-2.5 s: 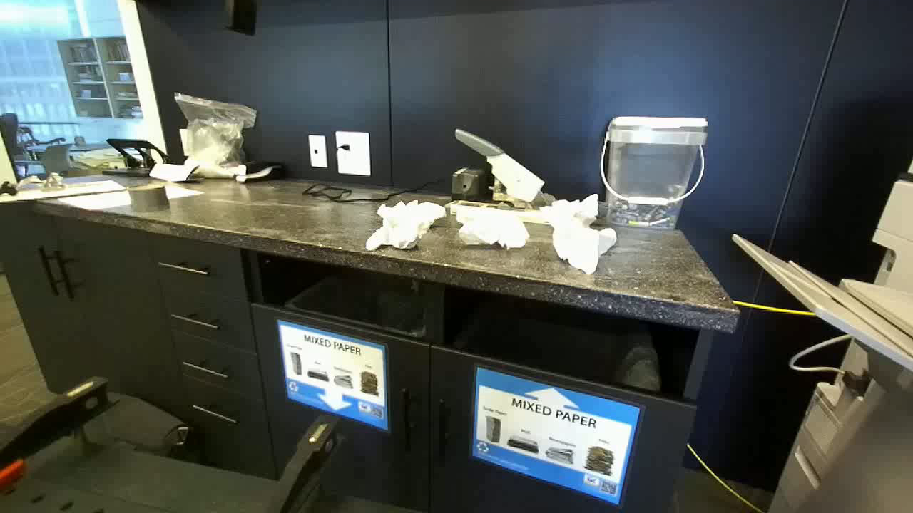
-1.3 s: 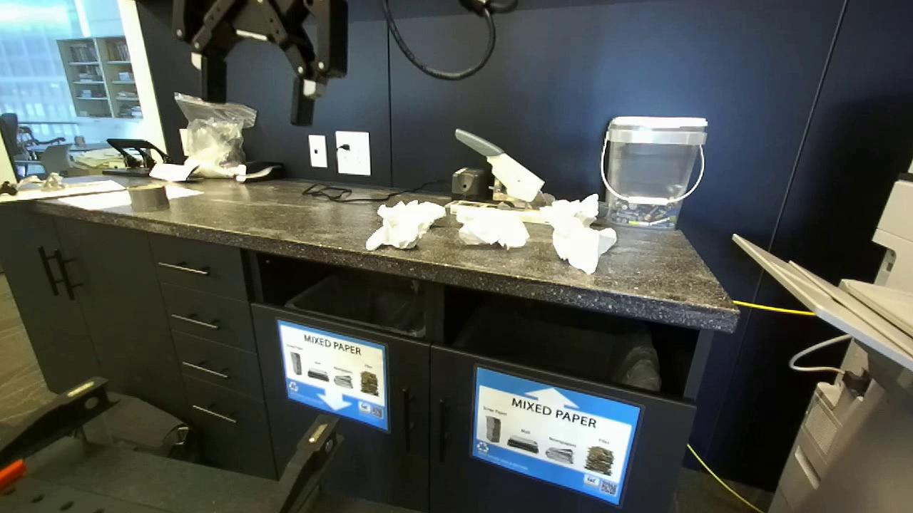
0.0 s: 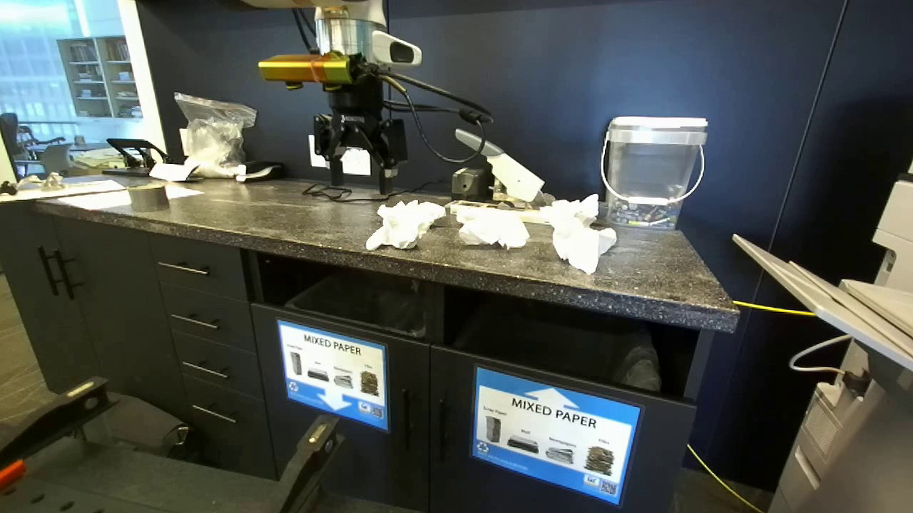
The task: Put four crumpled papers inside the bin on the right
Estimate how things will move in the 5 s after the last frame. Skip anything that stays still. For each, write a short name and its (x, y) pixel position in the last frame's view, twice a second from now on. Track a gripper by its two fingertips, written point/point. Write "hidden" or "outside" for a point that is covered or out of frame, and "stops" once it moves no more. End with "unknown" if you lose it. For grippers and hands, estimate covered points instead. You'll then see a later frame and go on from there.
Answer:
crumpled white paper: (394, 231) (394, 231) (394, 228) (393, 228) (392, 228) (396, 229) (399, 230) (406, 234) (423, 251) (425, 298) (427, 339)
gripper: (388, 192)/(343, 186) (410, 210)/(373, 201) (424, 223)/(390, 213) (426, 237)/(395, 227) (428, 242)/(398, 233) (420, 241)/(407, 238) (416, 243)/(411, 242) (424, 251)/(419, 251) (440, 270)/(434, 270) (445, 313)/(437, 312) (446, 349)/(438, 348)

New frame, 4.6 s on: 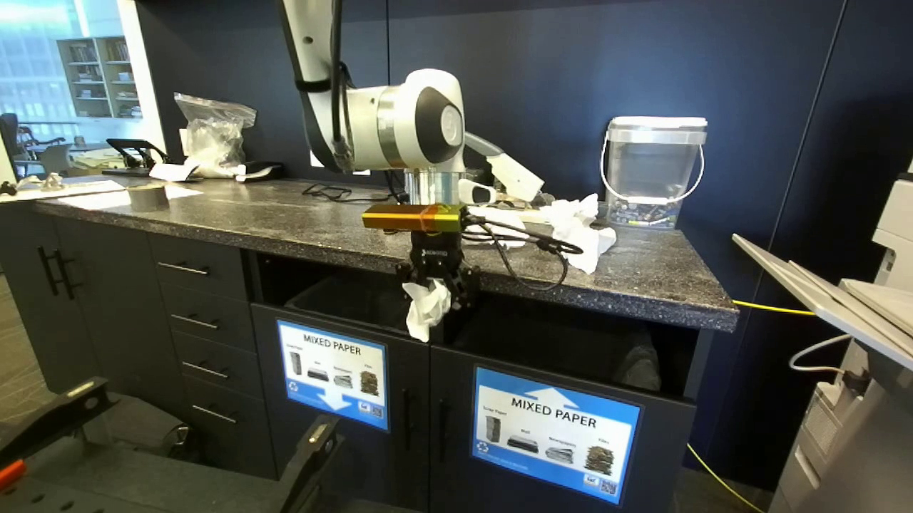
crumpled white paper: (425, 308) (428, 347) (443, 381) (469, 388) (483, 369) (488, 363) (491, 359) stops
gripper: (444, 324)/(437, 323) (446, 355)/(439, 354) (463, 385)/(457, 383) (488, 381)/(482, 379) (499, 357)/(493, 354) (505, 360)/(500, 357) (509, 359)/(504, 356) (512, 354)/(507, 351) (518, 354)/(504, 347) (529, 356)/(494, 337) (528, 353)/(490, 334)

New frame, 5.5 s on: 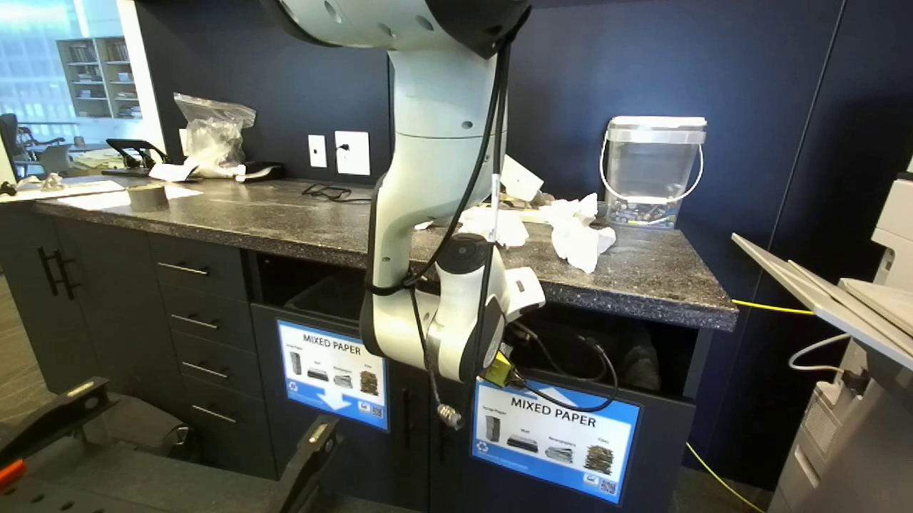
crumpled white paper: (495, 359) (485, 356) (475, 352) (480, 343) (481, 339) hidden hidden hidden hidden hidden hidden
gripper: (522, 349)/(483, 331) (517, 349)/(477, 331) (500, 347)/(477, 337) (494, 328)/(487, 326) (494, 323)/(490, 321) (477, 317)/(472, 317) (474, 327)/(470, 327) (480, 327)/(472, 328) (502, 327)/(470, 333) (520, 321)/(480, 334) (519, 325)/(475, 338)

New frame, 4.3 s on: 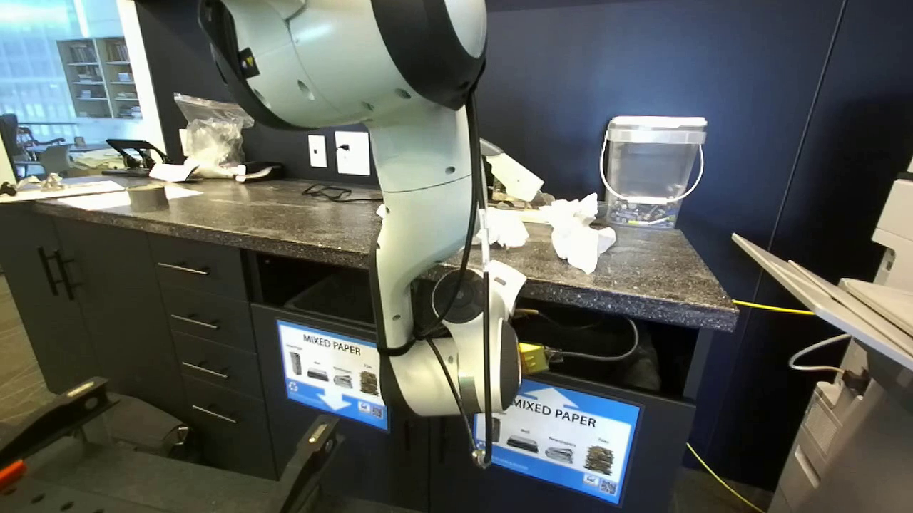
gripper: (517, 323)/(476, 334) (518, 324)/(476, 337) (522, 312)/(476, 325) (507, 292)/(456, 305) (476, 216)/(425, 220) (447, 187)/(402, 184) (424, 190)/(386, 184) (410, 195)/(385, 184) (413, 206)/(397, 193) (416, 221)/(403, 209) (424, 224)/(412, 215)

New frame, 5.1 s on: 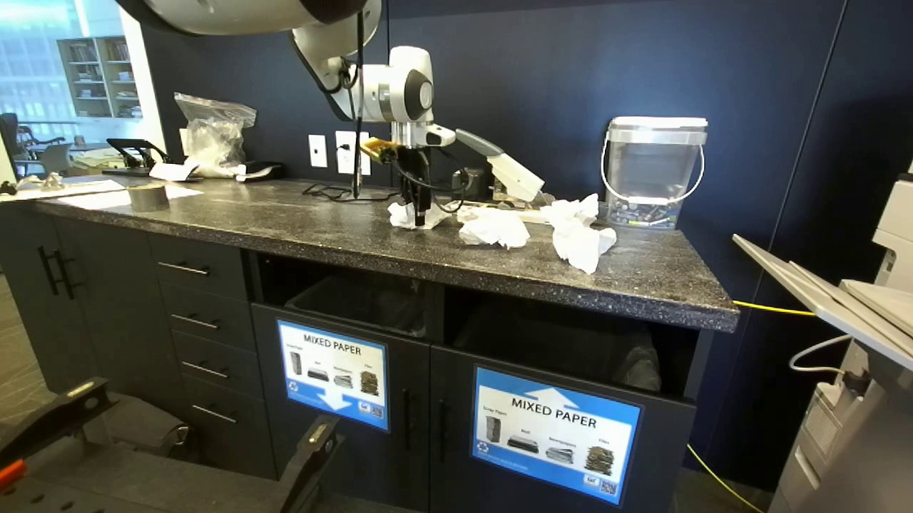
crumpled white paper: (417, 215) (418, 214) (420, 216) (422, 219) (422, 224) (424, 234) (427, 248) (419, 306) (419, 352) hidden hidden
gripper: (423, 225)/(414, 217) (422, 224)/(418, 222) (426, 225)/(421, 224) (432, 227)/(425, 226) (432, 232)/(424, 232) (432, 243)/(423, 242) (440, 256)/(431, 256) (431, 311)/(420, 310) (432, 352)/(421, 352) (450, 365)/(440, 365) (470, 367)/(461, 366)

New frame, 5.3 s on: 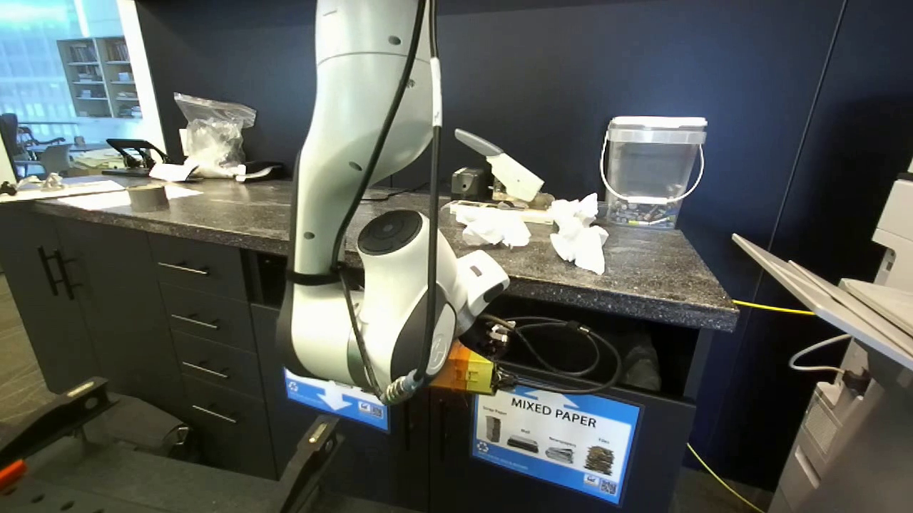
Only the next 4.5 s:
crumpled white paper: hidden (489, 358) (492, 358) (498, 350) (503, 341) (505, 343) hidden hidden hidden hidden
gripper: (486, 357)/(477, 357) (500, 345)/(492, 344) (504, 346)/(497, 344) (506, 340)/(499, 339) (513, 323)/(505, 322) (515, 325)/(497, 322) (523, 332)/(483, 327) (529, 339)/(486, 334) (524, 331)/(478, 328) (522, 321)/(470, 320)

